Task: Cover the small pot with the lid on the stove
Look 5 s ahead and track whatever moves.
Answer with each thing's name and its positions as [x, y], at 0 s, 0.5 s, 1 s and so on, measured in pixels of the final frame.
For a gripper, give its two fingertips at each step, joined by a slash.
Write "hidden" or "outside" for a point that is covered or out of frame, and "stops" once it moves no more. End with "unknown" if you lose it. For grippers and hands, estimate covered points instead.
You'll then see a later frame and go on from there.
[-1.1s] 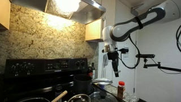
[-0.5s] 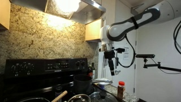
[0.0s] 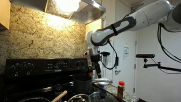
small glass lid with metal handle: [79, 101] [79, 101] [79, 101] [79, 101] [79, 101] [79, 101] [78, 101] [80, 93] [82, 85] [88, 72] [90, 68]
black robot gripper: [100, 78]/[100, 76] [92, 82]/[92, 80] [89, 84]/[90, 82] [86, 89]/[86, 87] [80, 98]/[81, 95] [77, 101]/[78, 99] [76, 101]/[77, 100] [79, 92]/[80, 91] [82, 84]/[83, 82] [88, 71]/[88, 70] [90, 67]/[90, 66]

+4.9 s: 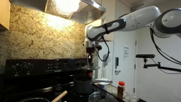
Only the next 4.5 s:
small glass lid with metal handle: [90, 68] [85, 73] [83, 76] stops
black robot gripper: [90, 66]/[90, 65] [85, 71]/[86, 70] [83, 75]/[83, 74] [82, 75]/[83, 75] [83, 76]/[83, 75] [83, 76]/[84, 74] [86, 76]/[86, 74] [88, 75]/[88, 73] [89, 81]/[90, 78] [99, 89]/[99, 86]

